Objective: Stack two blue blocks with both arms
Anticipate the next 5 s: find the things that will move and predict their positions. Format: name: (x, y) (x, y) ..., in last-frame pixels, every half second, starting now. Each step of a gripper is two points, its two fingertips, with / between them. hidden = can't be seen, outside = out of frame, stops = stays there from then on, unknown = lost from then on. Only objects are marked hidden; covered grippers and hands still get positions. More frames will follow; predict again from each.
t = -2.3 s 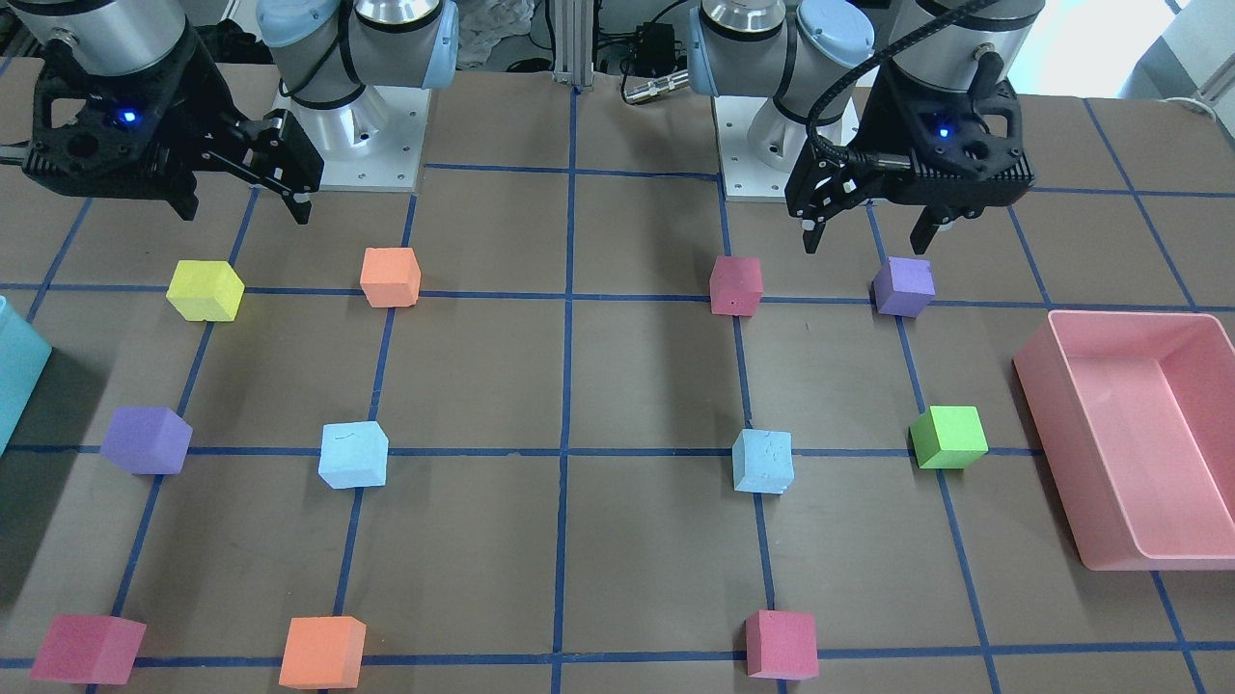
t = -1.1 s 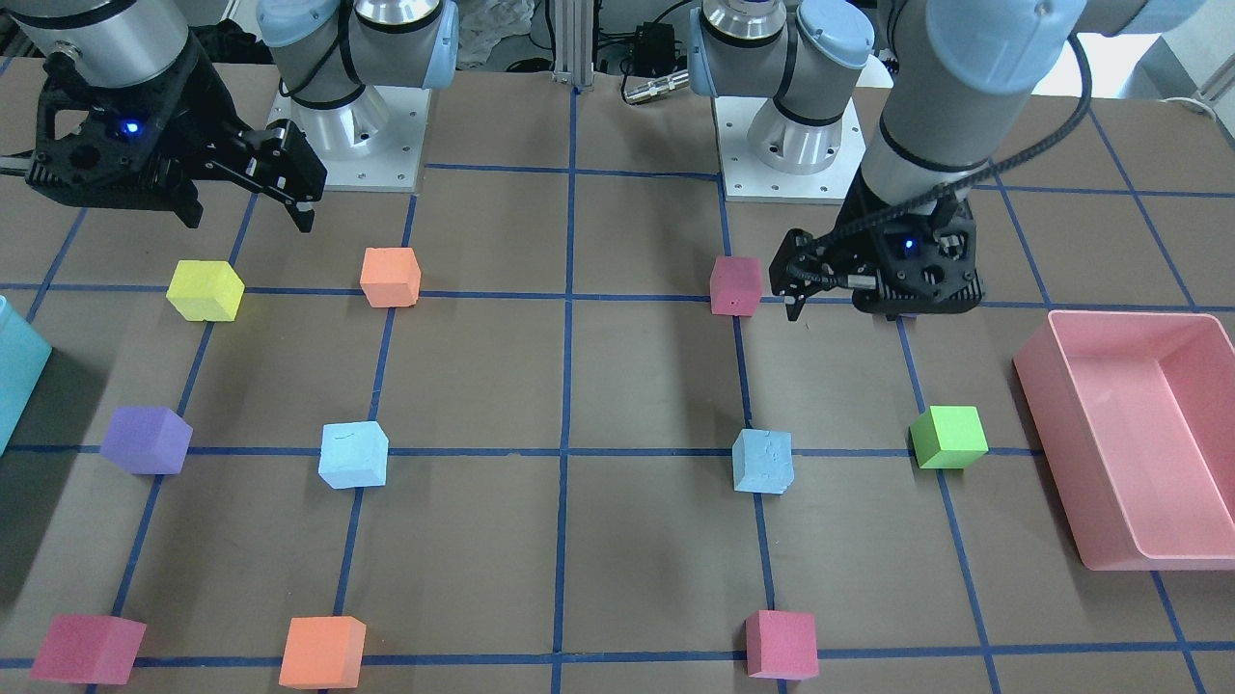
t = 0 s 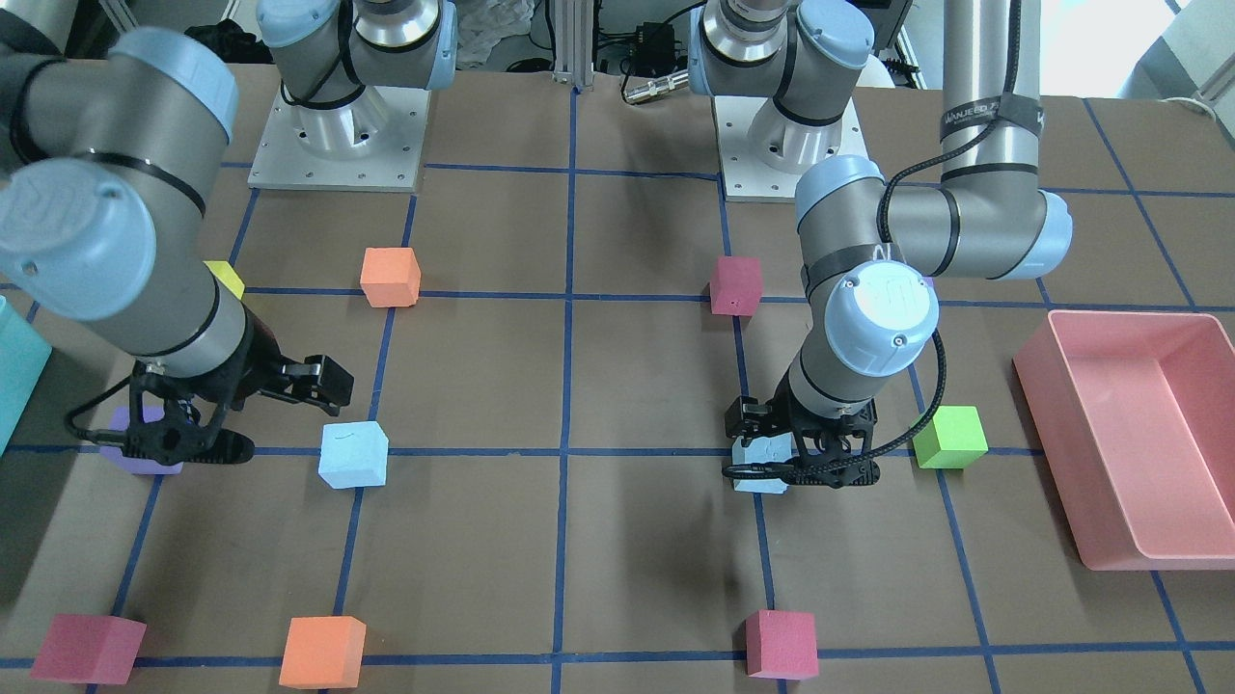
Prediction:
light blue block: (353, 455) (353, 455) (353, 455) (353, 455) (345, 468) (355, 484) (442, 503) (528, 522) (558, 528) stops
light blue block: (762, 461) (762, 461) (762, 461) (762, 461) (762, 461) (762, 461) (762, 461) (762, 461) (758, 465) (752, 471) (737, 478)
robot's left gripper: (820, 439)/(747, 439) (808, 447)/(738, 447) (801, 448)/(732, 447) (798, 449)/(729, 447) (799, 450)/(729, 449) (797, 459)/(731, 457) (784, 465)/(742, 464) (781, 466)/(747, 465) (783, 469)/(748, 468) (787, 476)/(750, 476) (766, 480)/(727, 481)
robot's right gripper: (334, 403)/(246, 397) (346, 462)/(262, 457) (367, 472)/(290, 468) (383, 464)/(311, 460) (382, 458)/(322, 455) (374, 488)/(326, 485) (503, 534)/(454, 529) (579, 527)/(532, 523) (582, 522)/(535, 518) (591, 521)/(517, 515) (500, 509)/(417, 498)

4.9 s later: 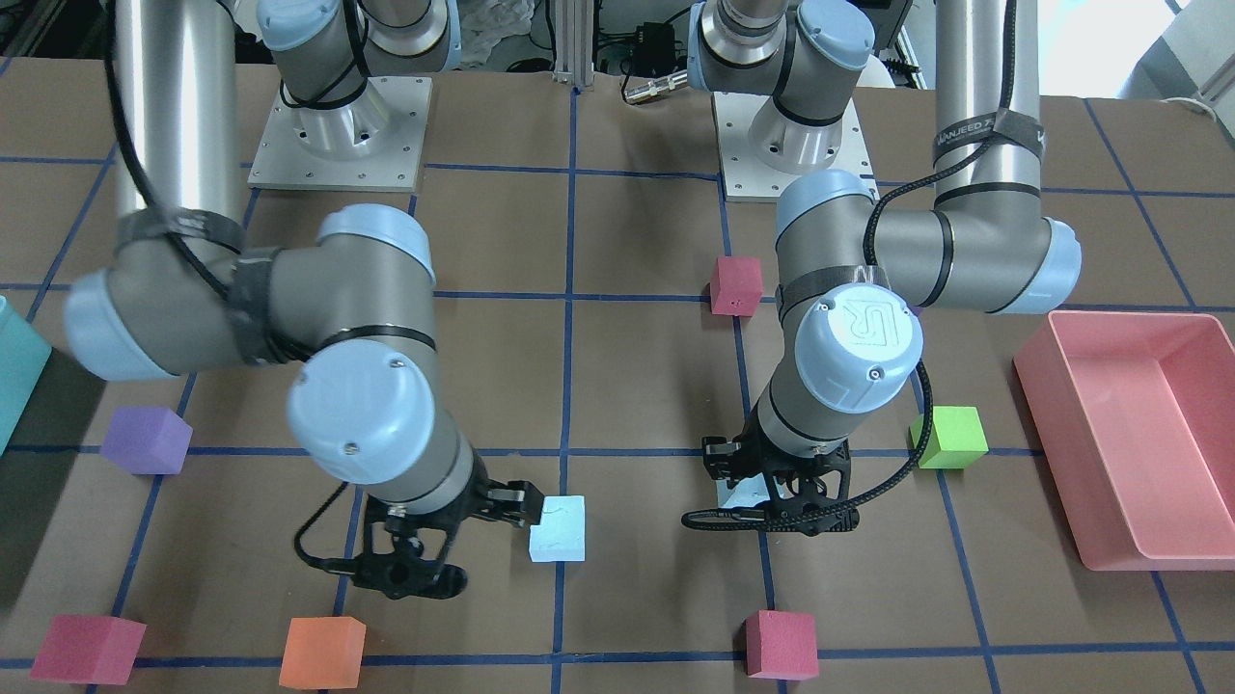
light blue block: (747, 476) (664, 494) (598, 508) (574, 511) (557, 513) stops
robot's left gripper: (770, 480)/(732, 481) (699, 491)/(659, 496) (611, 501)/(570, 507) (580, 500)/(540, 505) (582, 510)/(542, 515) (581, 516)/(541, 521) (603, 514)/(528, 524) (635, 490)/(548, 501) (793, 378)/(696, 375) (832, 271)/(734, 263) (841, 273)/(740, 266)
robot's right gripper: (518, 514)/(436, 504) (364, 407)/(269, 395) (293, 331)/(190, 316) (306, 275)/(207, 260) (325, 246)/(228, 233) (344, 242)/(247, 231) (345, 241)/(248, 231) (345, 240)/(249, 230) (343, 242)/(246, 232) stops

